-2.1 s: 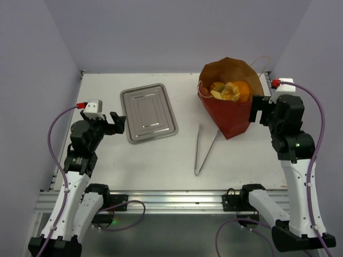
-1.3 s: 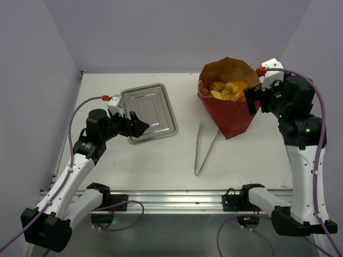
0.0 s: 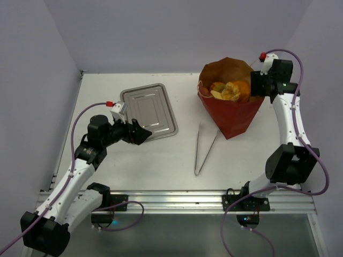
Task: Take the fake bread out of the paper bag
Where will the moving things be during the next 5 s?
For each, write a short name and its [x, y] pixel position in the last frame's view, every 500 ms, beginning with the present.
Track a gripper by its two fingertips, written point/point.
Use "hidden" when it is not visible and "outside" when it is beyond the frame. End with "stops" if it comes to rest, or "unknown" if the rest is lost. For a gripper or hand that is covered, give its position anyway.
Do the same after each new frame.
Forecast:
red paper bag: [230, 96] [229, 96] [227, 99] [226, 101] [226, 101] [226, 102] [224, 103] [223, 104] [223, 104] [222, 104] [219, 108]
metal tongs: [204, 149] [204, 149] [204, 149] [204, 149] [204, 149] [204, 150] [198, 153] [188, 155] [169, 152] [162, 142] [173, 136]
orange bread chunk: [236, 92] [235, 93] [235, 93] [236, 98] [236, 98] [236, 99] [235, 99] [234, 100] [234, 100] [233, 100] [228, 107]
round bread slice: [218, 88] [217, 88] [217, 90] [219, 93] [219, 93] [218, 93] [217, 94] [217, 94] [217, 94] [217, 94] [213, 99]
triangular sandwich: [219, 97] [219, 97] [221, 103] [221, 105] [221, 106] [221, 106] [220, 106] [220, 107] [219, 107] [219, 107] [216, 109]
long orange bread: [208, 95] [208, 95] [210, 103] [210, 104] [210, 104] [210, 105] [209, 106] [208, 106] [208, 106] [208, 106] hidden
robot's left gripper: [138, 127]/[151, 132] [141, 127]/[153, 132] [162, 142]/[174, 148] [175, 158]/[189, 164] [195, 154]/[211, 161] [194, 151]/[210, 159] [202, 150]/[210, 154] [186, 162]/[187, 162] [166, 154]/[168, 154] [157, 143]/[164, 145] [176, 136]/[182, 137]
robot's right gripper: [252, 91]/[266, 89] [256, 92]/[258, 91] [261, 84]/[261, 84] [252, 98]/[252, 98] [253, 98]/[253, 98] [252, 98]/[253, 98] [252, 99]/[253, 99] [252, 101]/[253, 101] [252, 101]/[253, 101] [247, 103]/[248, 103] [240, 110]/[240, 110]

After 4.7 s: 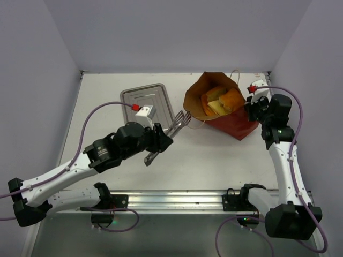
red paper bag: [221, 105] [217, 110] [212, 115] [212, 118] [212, 118] [212, 117] [211, 116] [211, 116] [212, 115] stops
metal tongs: [168, 137] [177, 136] [185, 135] [179, 147] [176, 145] [177, 144] [176, 143] [174, 141] [161, 139] [151, 132] [148, 111]
orange bread chunk: [232, 101] [225, 111] [218, 122] [203, 126] [202, 126] [202, 125] [201, 123] [202, 120] [193, 112] [184, 102] [168, 85]
round bread slice: [216, 94] [210, 102] [205, 110] [198, 112] [195, 113] [194, 113] [193, 113] [192, 115] [197, 117] [201, 119] [201, 119]
triangular sandwich: [218, 108] [215, 109] [213, 111] [218, 115] [218, 115] [218, 114] [218, 114] [218, 114] [220, 113] stops
long orange bread: [207, 107] hidden hidden [223, 123] stops
robot's left gripper: [165, 138]/[172, 140] [178, 133]/[184, 134] [182, 137]/[188, 138] [177, 148]/[182, 149] [173, 146]/[179, 147] [174, 145]/[181, 146] [178, 144]/[179, 144] [175, 143]/[176, 143] [168, 148]/[169, 148] [150, 134]/[151, 134] [149, 109]/[150, 109]
robot's right gripper: [245, 106]/[245, 105] [237, 114]/[238, 113] [234, 120]/[234, 120] [234, 118]/[234, 118] [234, 118]/[234, 117] [234, 117]/[234, 117] [234, 117]/[234, 117] [236, 116]/[236, 116] [238, 114]/[238, 114] stops

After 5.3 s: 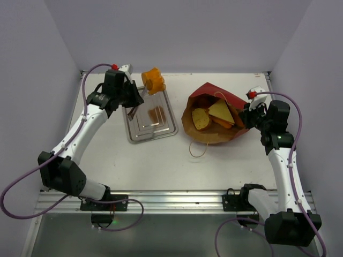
metal tongs: [140, 100] [141, 101] [142, 103] [142, 102] [141, 99] [141, 107] [159, 136] [184, 149] [193, 136] [197, 133] [199, 133]
orange bread chunk: [153, 81] [154, 85] stops
robot's left gripper: [141, 101]/[143, 101] [143, 103]/[144, 103] [144, 104]/[145, 104] [142, 103]/[147, 102] [141, 99]/[146, 99] [140, 104]/[144, 104] [161, 146]/[164, 148] [188, 140]/[193, 142] [193, 136]/[199, 138] [197, 132]/[204, 135] [197, 133]/[205, 136]

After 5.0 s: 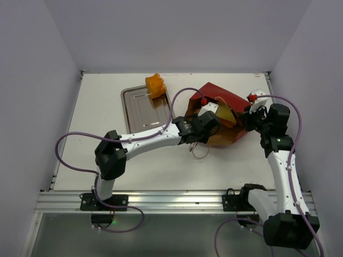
metal tongs: [199, 133] [197, 136] [191, 142] [184, 149] [156, 144] [147, 129] [154, 126] [157, 125] [157, 123] [161, 131] [183, 144]
round bread slice: [203, 116] [201, 117] [202, 123] [203, 131] [181, 120] [156, 111] [162, 111] stops
robot's left gripper: [197, 133]/[205, 136] [198, 136]/[200, 136] [190, 139]/[192, 139] [183, 151]/[184, 152] [156, 148]/[157, 149] [147, 127]/[149, 127] [153, 125]/[155, 126] [156, 125]/[159, 127] [155, 121]/[161, 123] [159, 131]/[164, 132] [184, 154]/[187, 154]

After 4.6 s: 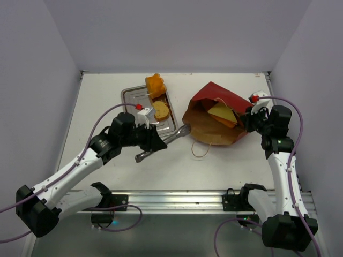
metal tongs: [163, 142] [191, 144] [201, 136] [203, 134] [205, 131] [206, 129] [200, 132] [191, 138] [176, 146] [153, 132] [131, 114]
triangular sandwich: [222, 114] [222, 114] [223, 114] [223, 114] [223, 114] [223, 114] [220, 116] [214, 119] [204, 126] [177, 108] [144, 91]
robot's left gripper: [164, 144]/[167, 146] [191, 147]/[193, 147] [202, 139]/[204, 136] [204, 138]/[206, 133] [206, 135]/[208, 130] [207, 131]/[209, 128] [201, 133]/[202, 131] [192, 142]/[193, 140] [179, 150]/[181, 150] [153, 136]/[155, 136] [129, 113]/[131, 111]

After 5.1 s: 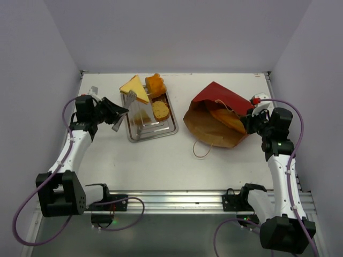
metal tongs: [125, 110] [125, 109] [125, 108] [124, 108] [122, 104] [127, 111] [143, 134] [173, 147] [198, 142] [210, 135] [212, 132]
robot's left gripper: [126, 113]/[128, 110] [126, 113]/[128, 111] [127, 109]/[128, 107] [126, 111]/[128, 108] [123, 110]/[126, 105] [124, 116]/[127, 113] [143, 137]/[145, 135] [170, 161]/[172, 159] [205, 142]/[207, 140] [209, 139]/[212, 135] [212, 137]/[216, 133]

